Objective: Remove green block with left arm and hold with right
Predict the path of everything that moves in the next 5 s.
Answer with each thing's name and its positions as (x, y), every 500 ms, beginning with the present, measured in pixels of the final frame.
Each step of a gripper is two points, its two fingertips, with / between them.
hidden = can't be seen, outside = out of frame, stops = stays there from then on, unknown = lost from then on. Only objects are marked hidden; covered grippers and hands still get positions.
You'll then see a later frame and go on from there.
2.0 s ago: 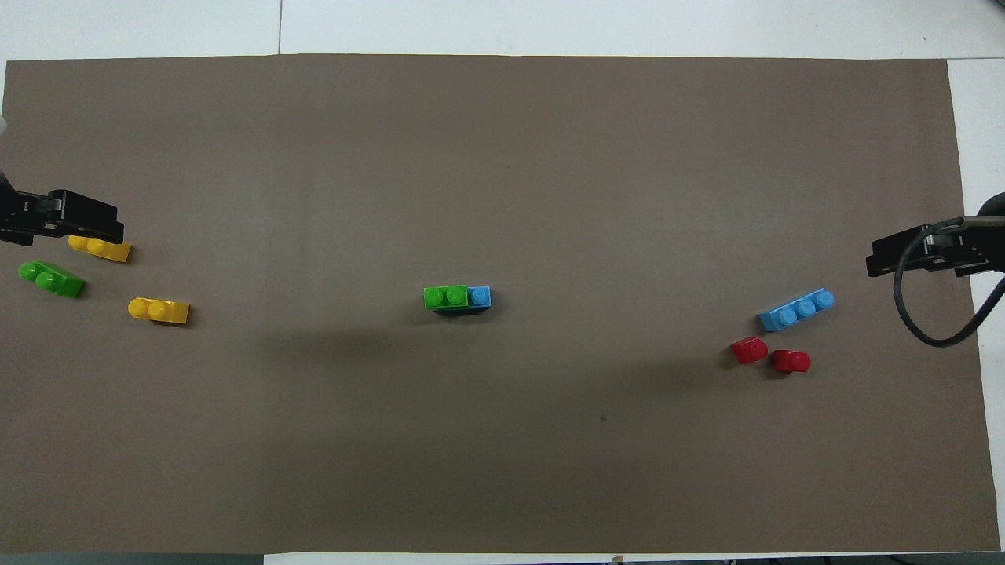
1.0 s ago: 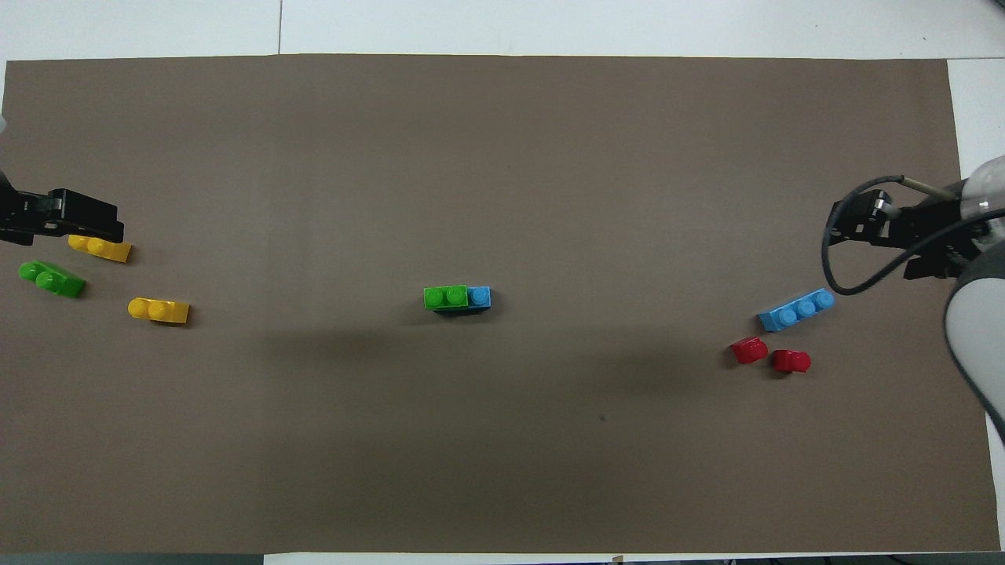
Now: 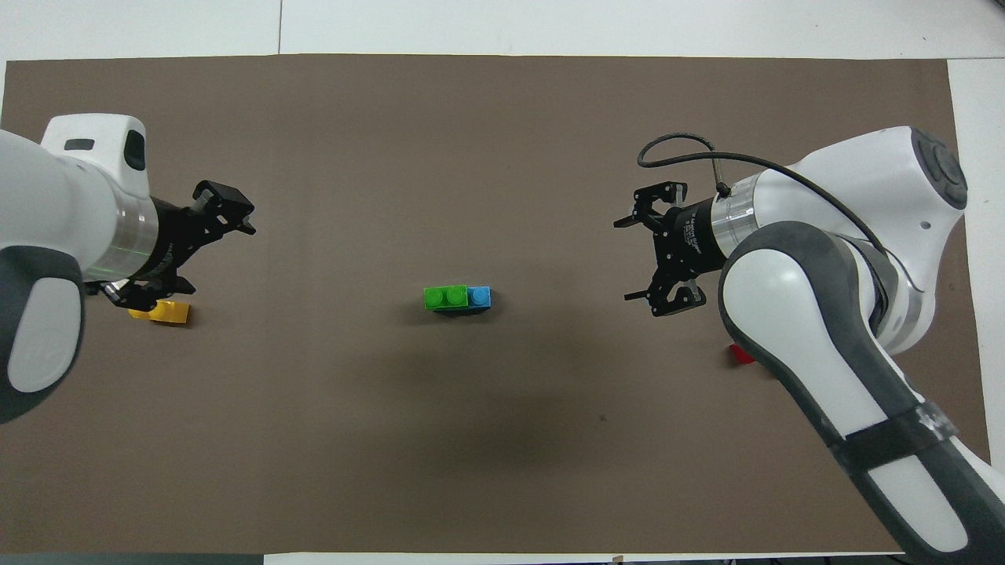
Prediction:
green block: (446, 297) (446, 297) (446, 297) (446, 297) (446, 297) (448, 301) (449, 303) (430, 294) (394, 277) (340, 259) (212, 240)
blue block: (458, 298) (458, 298) (458, 298) (458, 298) (459, 299) (462, 302) (463, 303) (463, 302) (463, 300) (488, 279) (677, 234)
robot's left gripper: (241, 225)/(185, 279) (340, 238)/(322, 308) (394, 246)/(403, 310) (418, 256)/(432, 315) (439, 281)/(452, 336) (432, 275)/(445, 330) (433, 282)/(442, 325) (436, 289)/(439, 310) (395, 269)/(398, 292) (279, 234)/(278, 258) (191, 222)/(185, 245)
robot's right gripper: (631, 293)/(620, 228) (568, 303)/(563, 242) (513, 320)/(511, 265) (494, 329)/(493, 275) (482, 329)/(481, 285) (482, 313)/(482, 292) (482, 313)/(482, 292) (483, 311)/(483, 291) (483, 311)/(483, 290) (560, 265)/(557, 243) (741, 242)/(739, 220)

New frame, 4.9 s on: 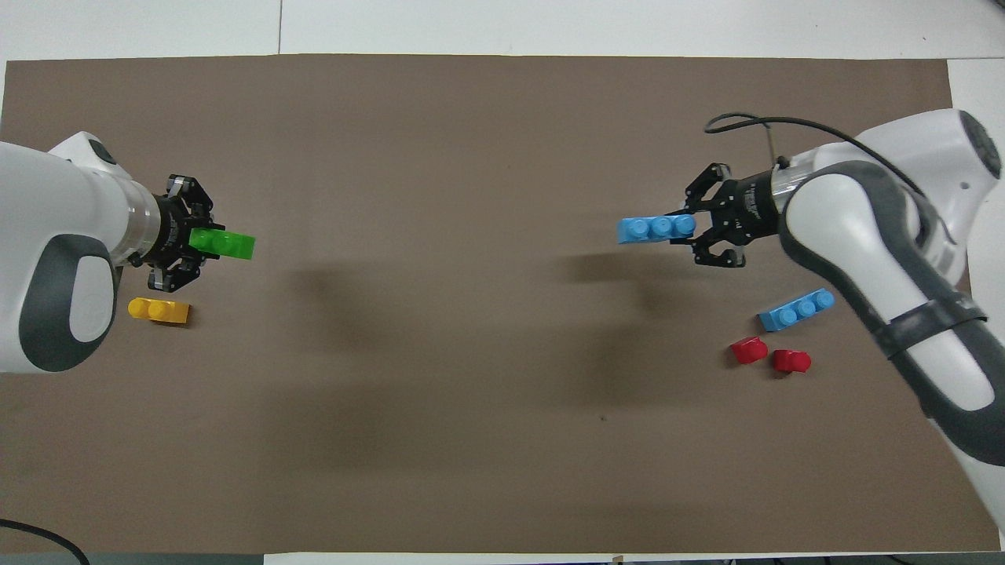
green block: (221, 242) (188, 234) (199, 232) stops
blue block: (656, 229) (735, 247) (735, 251) (733, 258) stops
robot's left gripper: (199, 224)/(194, 248) (182, 214)/(175, 235) (194, 214)/(187, 234) (196, 214)/(189, 233) (195, 188)/(174, 235) (180, 169)/(147, 221) (147, 185)/(89, 226) (109, 227)/(32, 252) (100, 263)/(15, 274) stops
robot's right gripper: (708, 239)/(706, 217) (745, 260)/(744, 238) (747, 264)/(746, 243) (745, 273)/(744, 253) (753, 281)/(748, 236) (801, 272)/(779, 218) (877, 283)/(818, 248) (926, 299)/(849, 288) (942, 269)/(859, 264) (943, 249)/(860, 244) (952, 249)/(867, 245)

